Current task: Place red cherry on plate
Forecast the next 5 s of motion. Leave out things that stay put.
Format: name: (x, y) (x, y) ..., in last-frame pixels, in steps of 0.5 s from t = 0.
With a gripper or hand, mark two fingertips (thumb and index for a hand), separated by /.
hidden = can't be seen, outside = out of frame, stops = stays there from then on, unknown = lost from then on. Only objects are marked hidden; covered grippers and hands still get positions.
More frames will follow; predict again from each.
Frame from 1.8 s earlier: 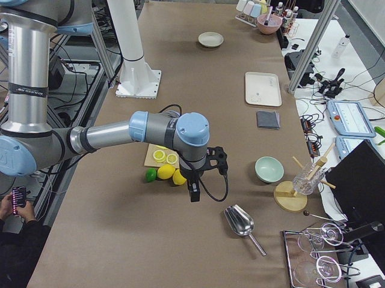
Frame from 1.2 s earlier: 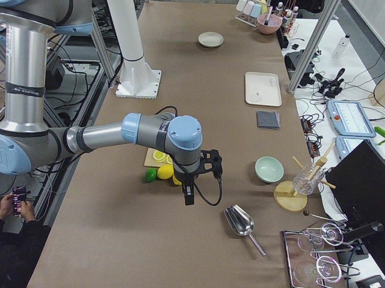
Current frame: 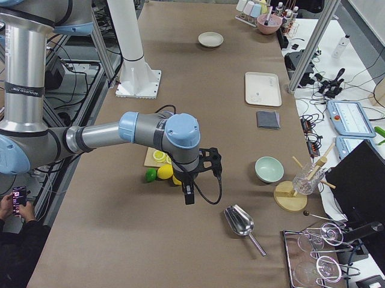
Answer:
hand on the left: (11, 194)/(13, 192) (11, 195)/(13, 192) (11, 196)/(13, 193) (11, 196)/(13, 193) (11, 196)/(13, 193) (11, 196)/(13, 193) (11, 196)/(13, 193) (11, 195)/(13, 193) (10, 195)/(12, 193) (13, 195)/(13, 192) (20, 195)/(15, 192)
robot's left gripper: outside outside outside outside (208, 8)/(208, 13) (210, 18)/(210, 23) (207, 27)/(207, 33) (207, 29)/(206, 34) (207, 32)/(207, 34) stops
robot's right gripper: (186, 177)/(189, 201) (185, 178)/(189, 201) (185, 177)/(189, 201) (185, 177)/(189, 200) (184, 177)/(187, 200) (182, 178)/(185, 201) (182, 178)/(184, 202) (180, 179)/(182, 203) (177, 180)/(179, 204) (173, 181)/(175, 204) (171, 180)/(173, 204)

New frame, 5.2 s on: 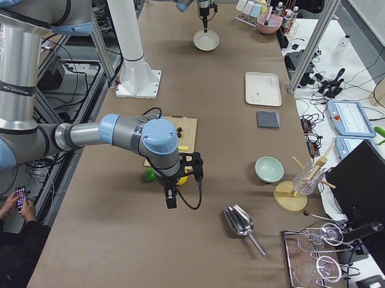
round cream plate: (206, 40) (207, 38) (206, 47) (203, 58) (196, 67) (189, 76) (188, 78) (186, 81) stops
hand on the left: (22, 196)/(16, 191) (21, 198)/(16, 192) outside outside outside (14, 209)/(10, 206) outside outside outside outside outside
hand on the right: (25, 202)/(29, 200) (22, 200)/(27, 201) (19, 211)/(20, 208) (17, 219)/(14, 213) outside outside outside outside outside outside outside
robot's left gripper: (206, 31)/(206, 31) (207, 28)/(207, 29) (209, 35)/(209, 35) (201, 49)/(201, 49) (192, 57)/(192, 58) (189, 64)/(189, 65) (186, 69)/(186, 69) (186, 69)/(186, 69) (186, 65)/(187, 71) (190, 59)/(190, 66) (199, 44)/(198, 51)
robot's right gripper: (171, 180)/(173, 204) (171, 180)/(173, 204) (171, 181)/(173, 204) (170, 182)/(171, 206) (164, 185)/(165, 210) stops

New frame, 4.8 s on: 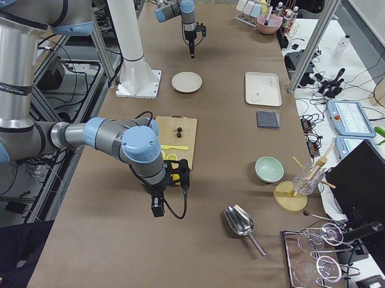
robot's left gripper: (193, 51)/(193, 58) (206, 31)/(205, 36) (211, 10)/(210, 14) (211, 3)/(210, 7) (212, 2)/(211, 6) (212, 1)/(212, 5) stops
robot's right gripper: (161, 187)/(162, 211) (163, 185)/(164, 210) (173, 175)/(175, 198) (181, 157)/(182, 178) (188, 134)/(189, 151) (195, 106)/(197, 120) (187, 97)/(190, 109) (180, 105)/(183, 116) (184, 124)/(186, 136) (183, 126)/(184, 138) (180, 126)/(180, 137)

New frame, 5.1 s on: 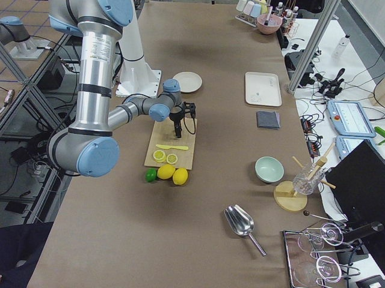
dark red cherry pair: (179, 132) (179, 132) (179, 131) (182, 117) (184, 103) (191, 85) (194, 73) (195, 68) (193, 68) (189, 72) (185, 77)
robot's right gripper: (179, 126)/(180, 137) (178, 129)/(179, 139) (179, 131)/(179, 137) (179, 122)/(179, 127) (183, 101)/(183, 108) (192, 77)/(191, 83) (196, 72)/(195, 78) (196, 67)/(196, 71) (193, 65)/(193, 69) (186, 69)/(187, 73) (184, 76)/(184, 79)

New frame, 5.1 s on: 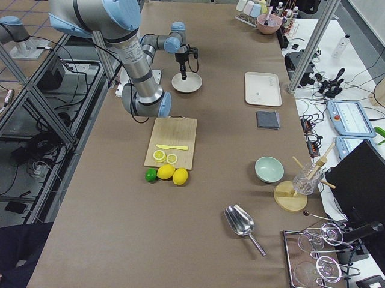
robot's left gripper: outside/(213, 1) outside outside outside outside outside/(211, 1) outside/(206, 2) outside outside stops
robot's right gripper: (184, 77)/(184, 80) (185, 80)/(185, 83) (185, 75)/(186, 82) (186, 67)/(187, 75) (192, 66)/(194, 74) (205, 83)/(209, 92) (214, 105)/(220, 116) (218, 122)/(225, 137) (219, 143)/(229, 162) (207, 166)/(215, 189) (190, 181)/(194, 207)

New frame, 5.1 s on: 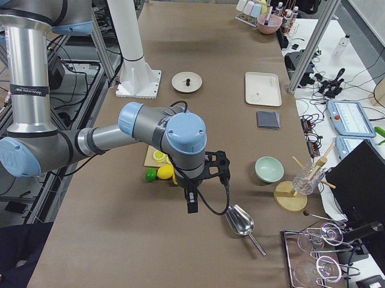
robot's right gripper: (189, 181)/(192, 207) (181, 186)/(182, 213) (181, 187)/(181, 214) (182, 185)/(182, 213) (181, 184)/(180, 212) (189, 183)/(188, 210) (197, 184)/(198, 210) (199, 192)/(199, 216) (205, 198)/(205, 221) (209, 196)/(209, 219) (209, 195)/(209, 218)

